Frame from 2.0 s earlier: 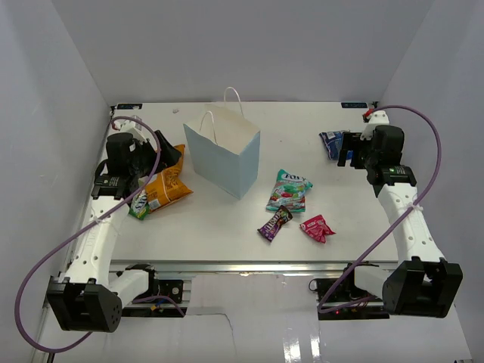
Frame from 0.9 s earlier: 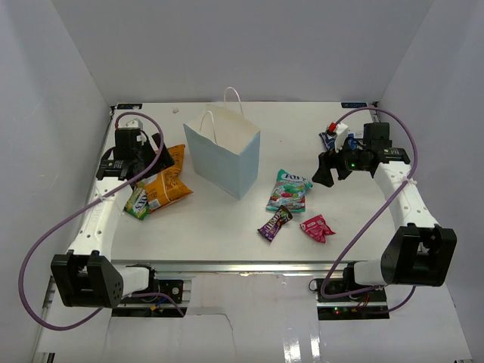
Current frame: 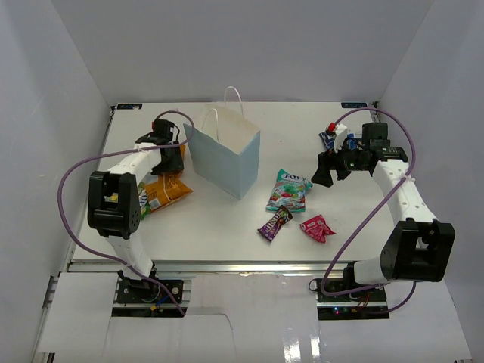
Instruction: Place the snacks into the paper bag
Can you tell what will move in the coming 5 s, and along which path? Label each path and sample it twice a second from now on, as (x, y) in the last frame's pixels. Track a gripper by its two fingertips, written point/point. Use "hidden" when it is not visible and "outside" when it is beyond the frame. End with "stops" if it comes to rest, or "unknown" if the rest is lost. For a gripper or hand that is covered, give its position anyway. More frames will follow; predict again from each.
orange chip bag: (164, 180) (160, 182) (157, 167) (178, 187) (180, 189) (180, 189) (180, 189) (173, 184) (155, 156) (151, 123) (174, 73)
light blue paper bag: (223, 150) (223, 150) (223, 150) (229, 151) (236, 151) stops
robot's left gripper: (160, 174)/(177, 171) (162, 177)/(163, 176) (149, 154)/(150, 153) (140, 86)/(141, 85) (151, 142)/(166, 135) (154, 173)/(172, 158) (160, 177)/(175, 162) (173, 178)/(175, 174) (151, 147)/(153, 145) (143, 116)/(144, 114) (149, 60)/(151, 59)
robot's right gripper: (312, 180)/(327, 168) (312, 180)/(326, 168) (313, 179)/(327, 168) (313, 179)/(327, 168) (302, 188)/(311, 172) (289, 195)/(297, 179) (291, 202)/(299, 186) stops

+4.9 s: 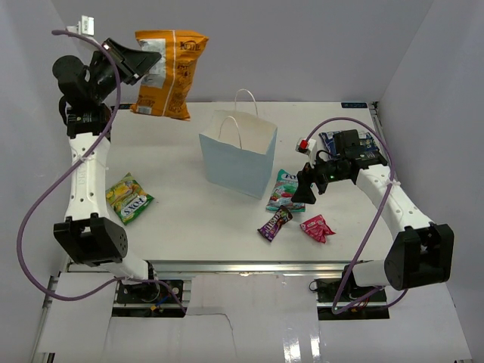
orange chip bag: (168, 74) (223, 70) (251, 95) (248, 123) (244, 141) (244, 144) (244, 144) (244, 144) (244, 144) (244, 144) hidden
teal Fox's candy bag: (289, 191) (289, 191) (289, 191) (289, 191) (289, 191) (289, 191) (288, 191) (302, 139) (290, 92) (256, 107) (243, 118)
robot's left gripper: (158, 54)/(159, 53) (212, 45)/(212, 45) (245, 72)/(246, 72) (243, 94)/(248, 90) (216, 78)/(226, 77) (151, 143)/(174, 132) (152, 181)/(172, 167) (153, 182)/(173, 167) (154, 178)/(175, 164) stops
robot's right gripper: (292, 199)/(300, 183) (294, 197)/(303, 181) (296, 196)/(305, 180) (297, 196)/(306, 179) (296, 195)/(306, 180) (297, 186)/(317, 186) (289, 188)/(299, 191) (311, 170)/(313, 170) (296, 91)/(298, 88) (261, 109)/(262, 106) (251, 117)/(252, 114)

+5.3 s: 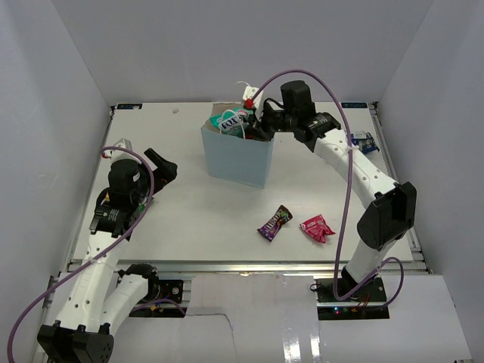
green and yellow Fox's candy bag: (130, 199) (130, 199) (130, 199) (130, 199) (133, 193) (141, 184) (145, 181) (145, 181) (150, 180) (158, 181) (170, 188)
robot's left gripper: (154, 178)/(174, 164) (155, 180)/(175, 166) (129, 194)/(145, 173) (111, 205)/(126, 185) (118, 209)/(129, 190) (132, 197)/(134, 195) (143, 211)/(150, 191) (120, 201)/(129, 181) (125, 186)/(131, 173) (140, 181)/(140, 180) (153, 178)/(153, 178)
robot's right gripper: (245, 130)/(246, 127) (243, 145)/(248, 126) (270, 114)/(283, 90) (289, 172)/(300, 153) (290, 177)/(300, 158) (290, 180)/(297, 159) (290, 182)/(296, 158) (291, 182)/(296, 158) (291, 182)/(297, 158) (292, 181)/(297, 157) (270, 190)/(270, 163)

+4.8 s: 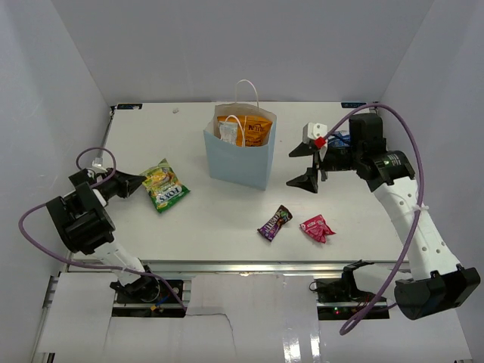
green and yellow Fox's candy bag: (165, 185) (182, 193) (201, 204) (203, 206) (205, 204) (225, 149) (241, 85) (245, 94) (246, 112) (245, 115) hidden
robot's left gripper: (145, 178)/(145, 177) (173, 181)/(174, 181) (197, 191)/(197, 191) (201, 193)/(201, 193) (200, 192)/(201, 192) (167, 130)/(183, 134) (164, 155)/(184, 153) (166, 166)/(185, 162) (168, 168)/(186, 164) stops
robot's right gripper: (285, 182)/(288, 155) (235, 188)/(233, 158) (212, 205)/(208, 177) (214, 208)/(214, 183) (213, 202)/(213, 199) (237, 169)/(236, 167) (266, 61)/(267, 59) (256, 97)/(257, 95) (260, 112)/(261, 110) (250, 122)/(254, 107) (272, 102)/(286, 82)

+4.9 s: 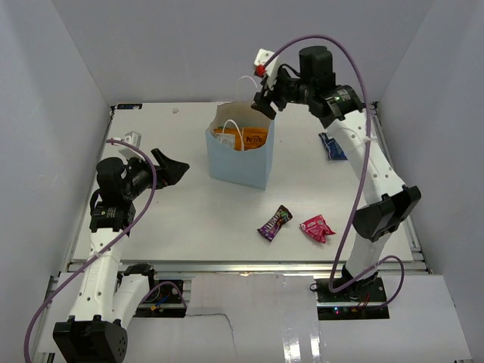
blue chip bag: (349, 144) (349, 144) (349, 144) (346, 142) (334, 130) (323, 143) (319, 147) (318, 147) (313, 150) (321, 126) (313, 67)
robot's left gripper: (170, 168)/(188, 164) (174, 174)/(191, 170) (178, 178)/(193, 173) (179, 181)/(193, 174) (179, 182)/(193, 173) (179, 182)/(193, 175) (181, 187)/(195, 180) (182, 186)/(196, 179) (182, 186)/(196, 178) (182, 182)/(195, 176) (184, 179)/(197, 175)
robot's right gripper: (253, 105)/(263, 83) (332, 139)/(356, 140) (346, 144)/(365, 155) (348, 142)/(363, 157) (343, 133)/(349, 140) (332, 151)/(333, 151) (338, 141)/(350, 153) (330, 134)/(339, 143) (326, 143)/(326, 143) (336, 112)/(337, 112) (323, 59)/(324, 59)

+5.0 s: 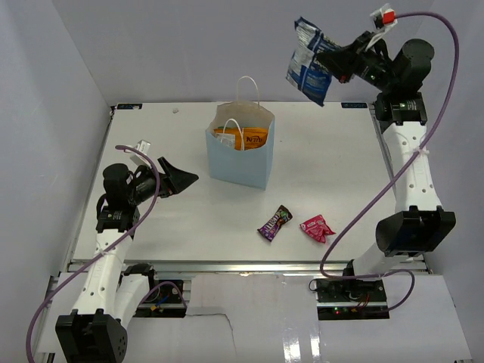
blue chip bag: (312, 61) (255, 84) (239, 94) (240, 107) (242, 131) (245, 129) (245, 129) (248, 123) (243, 131) (243, 140) (243, 136)
robot's left gripper: (184, 179)/(197, 176) (182, 181)/(196, 181) (180, 186)/(195, 186) (181, 188)/(195, 187) (181, 187)/(196, 186) (183, 183)/(197, 183) (183, 182)/(197, 183) (184, 182)/(197, 182) (184, 179)/(197, 179) (185, 179)/(198, 179) (183, 169)/(196, 170)
robot's right gripper: (318, 55)/(319, 54) (251, 72)/(251, 72) (244, 86)/(245, 85) (242, 106)/(242, 105) (248, 134)/(250, 128) (252, 119)/(262, 98) (242, 125)/(249, 106) (247, 115)/(247, 115) (240, 134)/(240, 134) (241, 145)/(243, 137) (246, 124)/(252, 107)

